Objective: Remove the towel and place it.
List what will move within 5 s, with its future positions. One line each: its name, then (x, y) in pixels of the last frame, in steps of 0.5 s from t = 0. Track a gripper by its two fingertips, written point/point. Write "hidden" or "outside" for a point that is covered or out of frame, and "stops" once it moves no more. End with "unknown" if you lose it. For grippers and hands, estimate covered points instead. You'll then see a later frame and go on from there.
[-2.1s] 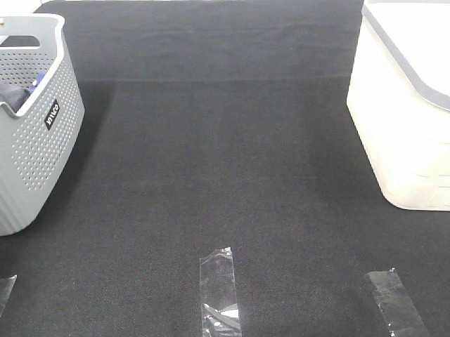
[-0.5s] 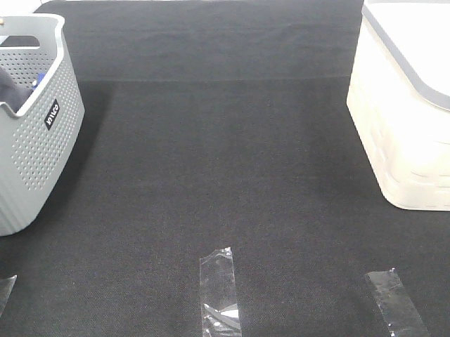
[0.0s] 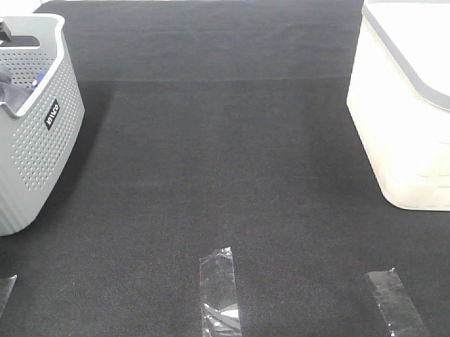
grey towel: (9, 93) (10, 90) (10, 93) (10, 93) (10, 93) (10, 92) (9, 87) (8, 67) (34, 42) (77, 35) (124, 39)
right gripper: outside outside outside outside outside outside outside outside outside (395, 107)/(392, 97) (330, 108)/(291, 87)

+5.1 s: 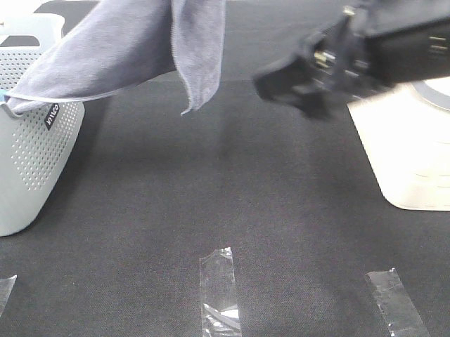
grey towel: (137, 41) (143, 39) (143, 38) (143, 38) (144, 38) (147, 38) (151, 59) (158, 88) (184, 93) (223, 74) (231, 65)
right gripper: (308, 108)/(257, 84) (231, 111)/(208, 85) (179, 122)/(177, 95) (173, 119)/(181, 97) (177, 111)/(190, 94) (179, 109)/(186, 102) (188, 115)/(191, 112) (205, 123)/(208, 118) (306, 86)/(307, 81) outside outside

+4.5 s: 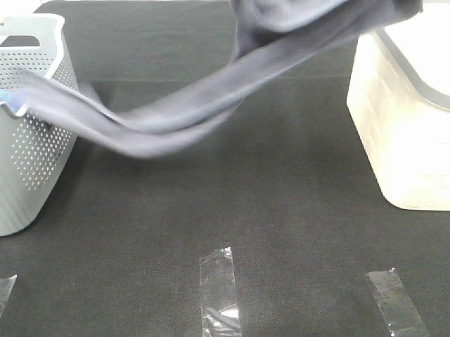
grey towel: (225, 74) (232, 64) (244, 59) (256, 54) (249, 51) (237, 50) (221, 32) (212, 36) (205, 39) (197, 36) (202, 34)

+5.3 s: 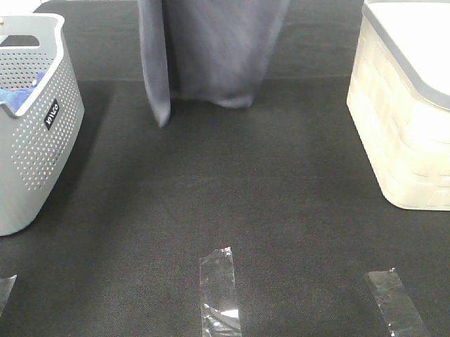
grey towel: (210, 34) (216, 58) (236, 76) (235, 110) (232, 179) (228, 219) (222, 254) (214, 253) stops
left gripper: outside outside (134, 48)/(140, 46) (114, 87)/(121, 86) (112, 218)/(121, 216) outside outside outside outside (124, 224)/(149, 197) (114, 171)/(134, 140)
right gripper: outside outside (344, 38)/(340, 35) (345, 79)/(340, 75) (377, 178)/(371, 174) outside outside outside (394, 319)/(387, 310) (369, 188)/(361, 177) (344, 143)/(337, 131)

